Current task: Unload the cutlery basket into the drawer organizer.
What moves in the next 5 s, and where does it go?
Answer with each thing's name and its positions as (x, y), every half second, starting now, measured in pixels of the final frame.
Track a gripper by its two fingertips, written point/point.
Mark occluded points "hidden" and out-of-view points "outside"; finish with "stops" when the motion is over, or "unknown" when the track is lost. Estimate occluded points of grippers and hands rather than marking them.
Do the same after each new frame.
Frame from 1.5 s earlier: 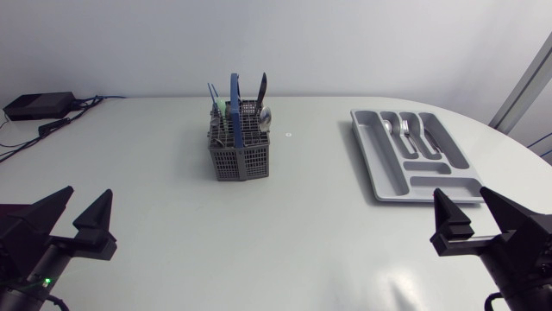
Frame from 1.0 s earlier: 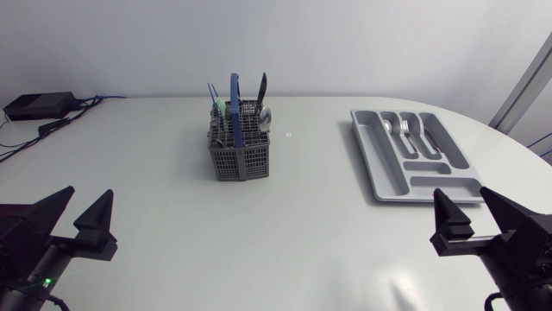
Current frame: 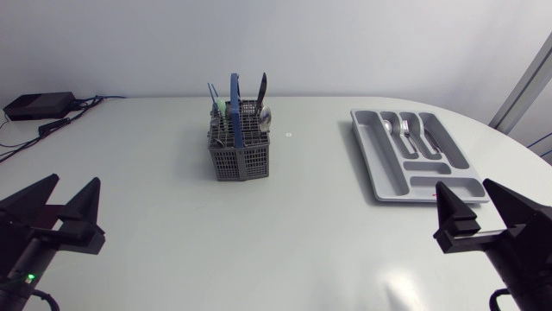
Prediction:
gray cutlery basket with blue handle: (239, 138) (239, 138) (239, 138) (239, 138) (239, 138) (240, 146) (258, 175) (262, 180) (262, 180) (262, 174) (260, 170)
blue chopstick: (216, 106) (216, 106) (216, 106) (216, 106) (216, 106) (215, 114) (215, 145) (218, 148) (218, 148) (217, 148) (217, 155)
blue chopstick: (221, 105) (221, 105) (221, 105) (221, 105) (221, 105) (220, 113) (221, 143) (224, 146) (224, 146) (223, 145) (222, 153)
mint green utensil: (224, 117) (224, 117) (224, 117) (224, 117) (224, 117) hidden (231, 154) (237, 157) stops
white-handled utensil: (219, 130) (219, 130) (219, 130) (219, 130) (219, 130) hidden (235, 168) (239, 172) (239, 172) (242, 168) (248, 170)
robot's left gripper: (65, 180)/(115, 186) (87, 169)/(133, 177) (138, 175)/(174, 191) (143, 166)/(175, 180) (137, 155)/(169, 167) (137, 156)/(169, 168) (149, 157)/(180, 171) (172, 144)/(196, 155) (215, 141)/(222, 144) (221, 162)/(226, 165) (214, 184)/(218, 188)
robot's right gripper: (434, 185)/(483, 183) (397, 165)/(442, 158) (324, 184)/(361, 164) (256, 173)/(285, 150) (219, 142)/(246, 125) (227, 133)/(235, 129) (270, 180)/(279, 173) (303, 181)/(328, 152) (300, 217)/(303, 212) (296, 196)/(298, 194) (307, 151)/(310, 149)

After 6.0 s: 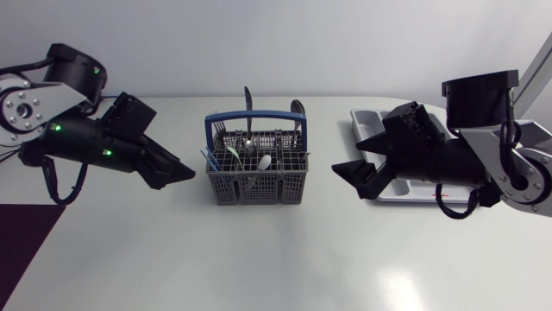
blue chopstick: (216, 168) (216, 168) (216, 168) (215, 164) (208, 152) (198, 116) (259, 156) (302, 192) (303, 193) (316, 192) (394, 154)
robot's left gripper: (180, 168)/(199, 185) (186, 158)/(212, 171) (202, 160)/(216, 166) (209, 161)/(215, 163) (198, 137)/(202, 139) (180, 99)/(185, 101) (237, 124)/(240, 126) (283, 165)/(286, 168) (283, 166)/(286, 169) (226, 99)/(249, 106) (187, 141)/(208, 161)
robot's right gripper: (330, 170)/(357, 148) (310, 185)/(337, 158) (300, 189)/(327, 161) (300, 192)/(327, 164) (298, 192)/(326, 162) (298, 193)/(326, 160) (300, 199)/(327, 150) (290, 203)/(304, 176) (292, 195)/(295, 189) (312, 199)/(313, 198) (388, 156)/(389, 156)

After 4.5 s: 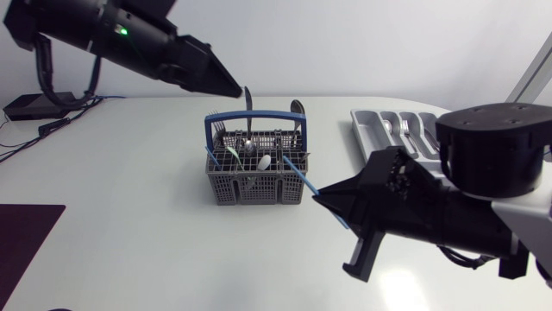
blue chopstick: (316, 192) (394, 154) (390, 154) (377, 160) (377, 167) stops
blue chopstick: (220, 168) (220, 168) (220, 168) (220, 168) (221, 167) (222, 167) (218, 156) (204, 129) (254, 162) (288, 194) (291, 193)
robot's left gripper: (226, 99)/(249, 106) (187, 141)/(208, 161) (196, 156)/(207, 189) (195, 150)/(206, 183) (202, 146)/(216, 173) (213, 157)/(220, 168) (210, 157)/(212, 161) (183, 109)/(185, 114) (231, 138)/(234, 142) (271, 169)/(273, 173) (273, 163)/(276, 166)
robot's right gripper: (312, 199)/(313, 198) (388, 156)/(389, 156) (385, 151)/(385, 151) (368, 156)/(384, 155) (360, 152)/(388, 147) (352, 155)/(381, 147) (337, 152)/(368, 141) (304, 152)/(338, 125) (287, 210)/(313, 169) (281, 203)/(301, 173) (286, 205)/(291, 196)

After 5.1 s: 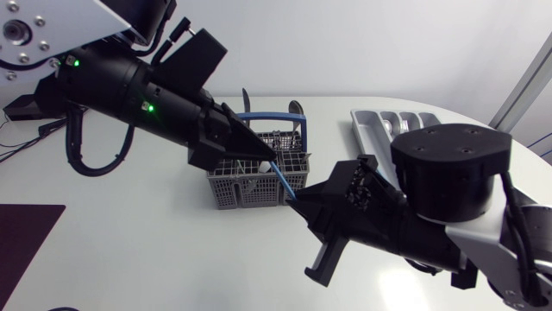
blue chopstick: (292, 193) (334, 175) (376, 157) (386, 152) (381, 161) (382, 168) stops
robot's left gripper: (273, 165)/(275, 168) (247, 104)/(260, 113) (202, 98)/(221, 118) (217, 132)/(222, 173) (230, 148)/(222, 179) (234, 151)/(223, 176) (238, 141)/(227, 165) (236, 141)/(226, 165) (224, 143)/(215, 171) (231, 146)/(230, 168) (233, 156)/(234, 178)
robot's right gripper: (286, 203)/(289, 198) (305, 208)/(306, 207) (376, 178)/(376, 177) (382, 158)/(382, 158) (373, 166)/(386, 165) (359, 161)/(386, 156) (353, 161)/(382, 155) (348, 160)/(378, 151) (348, 163)/(379, 153) (350, 170)/(381, 159) (351, 170)/(382, 160)

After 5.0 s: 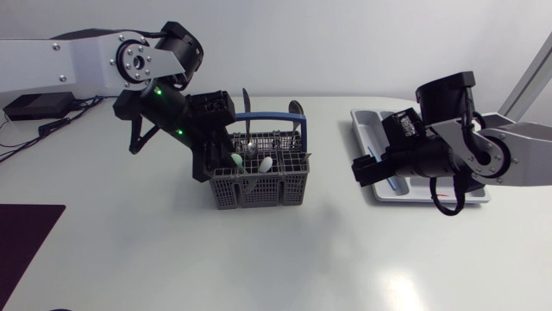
robot's left gripper: (233, 156)/(234, 178) (237, 165)/(237, 173) (237, 168)/(238, 172) (236, 164)/(237, 174) (232, 160)/(232, 167) (225, 169)/(220, 181) (239, 153)/(227, 173) (240, 158)/(230, 171) (235, 167)/(233, 169) (233, 167)/(231, 169) (228, 159)/(225, 162)
robot's right gripper: (351, 170)/(382, 160) (352, 168)/(384, 157) (354, 166)/(386, 155) (355, 168)/(387, 157) (357, 168)/(389, 157) (358, 174)/(390, 162) (360, 177)/(392, 165) (361, 178)/(392, 165) (361, 177)/(392, 165) (362, 181)/(393, 169) (364, 192)/(394, 180)

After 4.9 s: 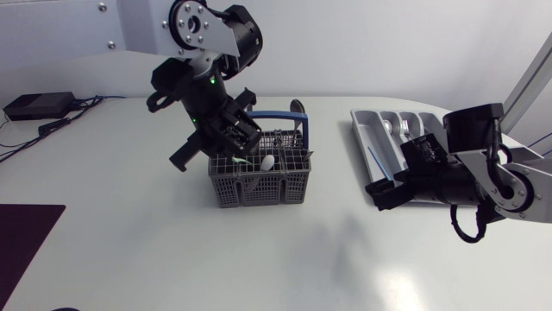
white-handled utensil: (260, 173) (268, 172) (271, 172) (271, 172) (271, 172) (271, 172) (271, 172) (271, 170) (272, 167) (281, 154) (308, 128)
robot's left gripper: (228, 162)/(226, 164) (236, 161)/(233, 164) (240, 157)/(237, 160) (232, 66)/(231, 114) (176, 136)/(191, 181) (188, 143)/(202, 187) (195, 149)/(209, 193) (200, 156)/(213, 200) (206, 159)/(218, 204) (218, 180)/(227, 225) (223, 178)/(233, 220)
robot's right gripper: (364, 190)/(395, 179) (364, 196)/(393, 184) (358, 197)/(388, 181) (286, 179)/(314, 152) (251, 164)/(276, 142) (272, 151)/(298, 136) (270, 166)/(293, 160) (273, 163)/(281, 161) (274, 156)/(276, 156) (278, 146)/(278, 146) (297, 116)/(298, 116)

